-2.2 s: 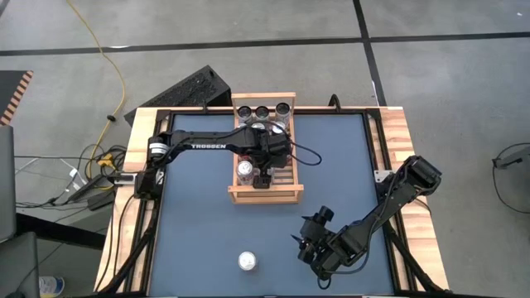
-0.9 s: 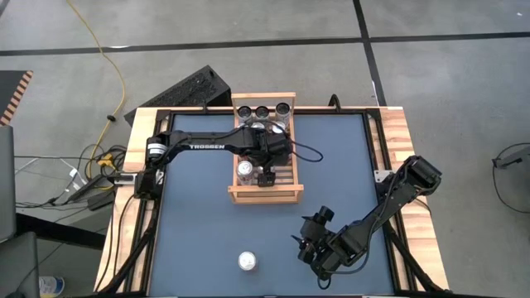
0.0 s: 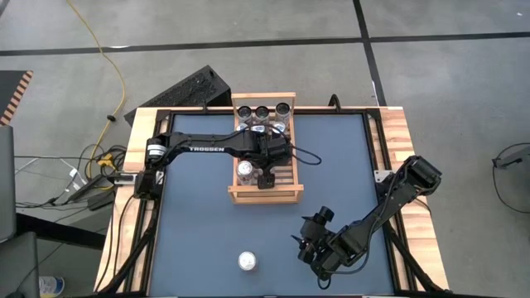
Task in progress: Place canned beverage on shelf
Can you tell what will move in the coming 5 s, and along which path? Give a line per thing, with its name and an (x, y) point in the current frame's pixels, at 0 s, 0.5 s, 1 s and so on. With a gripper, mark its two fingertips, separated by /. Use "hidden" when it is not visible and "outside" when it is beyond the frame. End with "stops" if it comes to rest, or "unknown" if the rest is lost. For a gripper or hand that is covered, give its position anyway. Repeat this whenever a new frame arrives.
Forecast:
robot's left gripper: (269, 157)/(271, 175) (268, 158)/(273, 173) (267, 162)/(271, 177) (267, 159)/(274, 174) (273, 157)/(281, 171) (268, 168)/(268, 188) (243, 228)/(239, 250) (237, 235)/(240, 255) stops
robot's right gripper: (294, 234)/(302, 218) (294, 234)/(302, 218) (294, 235)/(302, 218) (294, 235)/(302, 219) (294, 235)/(302, 219) (294, 235)/(303, 219) (295, 235)/(303, 219) (289, 237)/(296, 220) (268, 258)/(264, 237) (263, 270)/(257, 250) (254, 267)/(249, 247)

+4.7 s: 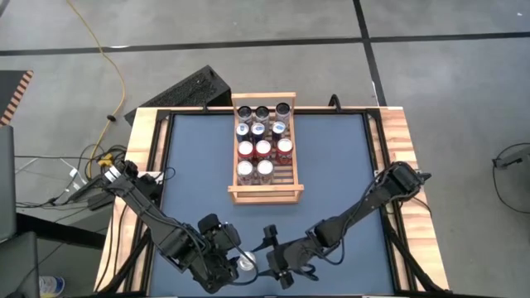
silver beverage can: (248, 262) (248, 262) (248, 262) (248, 261) (247, 260) (248, 250) (261, 233) (262, 229) (263, 223) (261, 219) (262, 218)
robot's left gripper: (233, 238)/(240, 257) (234, 236)/(241, 255) (234, 235)/(241, 254) (234, 235)/(241, 254) (235, 234)/(242, 253) (236, 232)/(243, 252) (238, 225)/(247, 244) stops
robot's right gripper: (257, 272)/(251, 252) (256, 270)/(249, 246) (256, 271)/(248, 247) (253, 275)/(244, 250) (251, 273)/(243, 252) (248, 257)/(248, 242) (258, 238)/(265, 225) (260, 233)/(268, 221) (261, 226)/(269, 215) (260, 222)/(268, 211) (260, 231)/(269, 215)

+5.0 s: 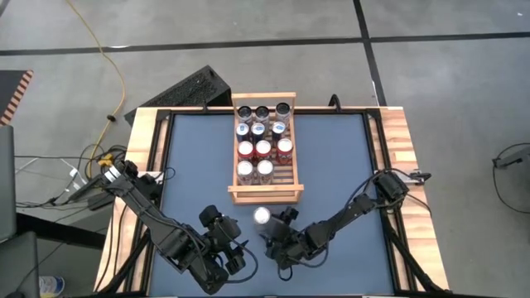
robot's left gripper: (240, 222)/(249, 241) (241, 222)/(250, 240) (256, 221)/(263, 240) (261, 216)/(264, 235) (266, 210)/(266, 232) (266, 209)/(263, 230) (266, 212)/(260, 231) (265, 219)/(254, 231) (267, 232)/(253, 240) (270, 241)/(255, 243) (275, 244)/(260, 246)
robot's right gripper: (260, 231)/(269, 215) (270, 240)/(279, 221) (292, 237)/(303, 218) (284, 239)/(292, 218) (285, 242)/(292, 221) (286, 243)/(293, 222) (288, 243)/(295, 223) (287, 243)/(296, 223) (286, 251)/(292, 229) (278, 262)/(281, 239) (275, 253)/(277, 232)

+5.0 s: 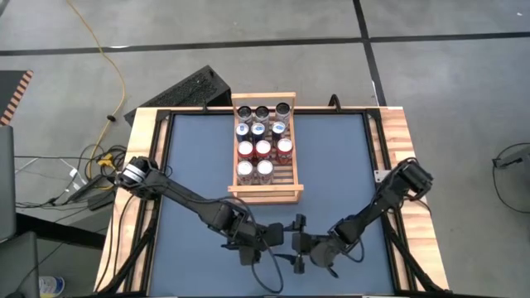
silver beverage can: hidden hidden (269, 246) (274, 233) (276, 234) (276, 230) hidden hidden hidden hidden hidden
robot's left gripper: (275, 244)/(260, 246) (277, 245)/(262, 246) (280, 247)/(263, 251) (287, 228)/(276, 249) (274, 220)/(271, 244) (271, 218)/(269, 242) (278, 220)/(274, 243) (280, 218)/(275, 241) (276, 219)/(272, 240) (277, 223)/(273, 241) (280, 227)/(276, 247)
robot's right gripper: (275, 253)/(277, 232) (273, 250)/(273, 233) (273, 249)/(273, 238) (274, 245)/(274, 233) (275, 240)/(277, 228) (274, 236)/(276, 225) (273, 231)/(276, 221) (274, 233)/(276, 223) stops

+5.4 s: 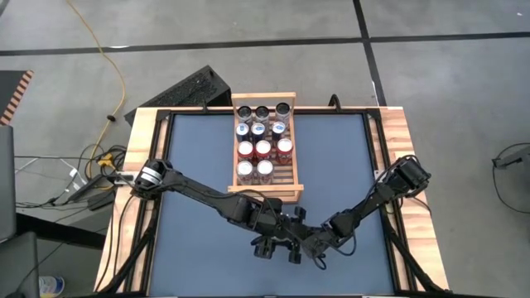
robot's left gripper: (281, 225)/(278, 245) (279, 225)/(276, 243) (280, 224)/(276, 243) (293, 195)/(289, 216) (297, 153)/(295, 173) (295, 149)/(291, 166) (296, 157)/(291, 172) stops
robot's right gripper: (274, 236)/(276, 225) (275, 242)/(277, 226) (296, 253)/(299, 236) (299, 254)/(304, 237) (298, 252)/(303, 235) (299, 249)/(304, 233) stops

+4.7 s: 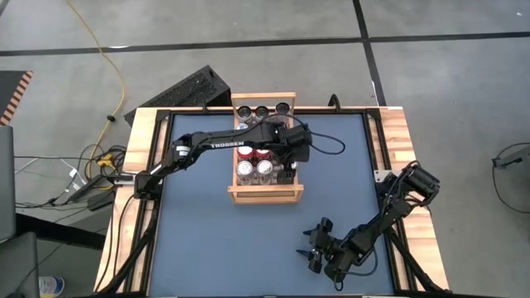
robot's left gripper: (296, 159)/(295, 174) (294, 158)/(293, 173) (294, 161)/(293, 176) (293, 162)/(292, 177) (292, 165)/(291, 180) (292, 162)/(291, 177) (292, 162)/(291, 178) (290, 160)/(290, 178) (289, 157)/(289, 175) (288, 145)/(288, 165) (252, 142)/(253, 167)

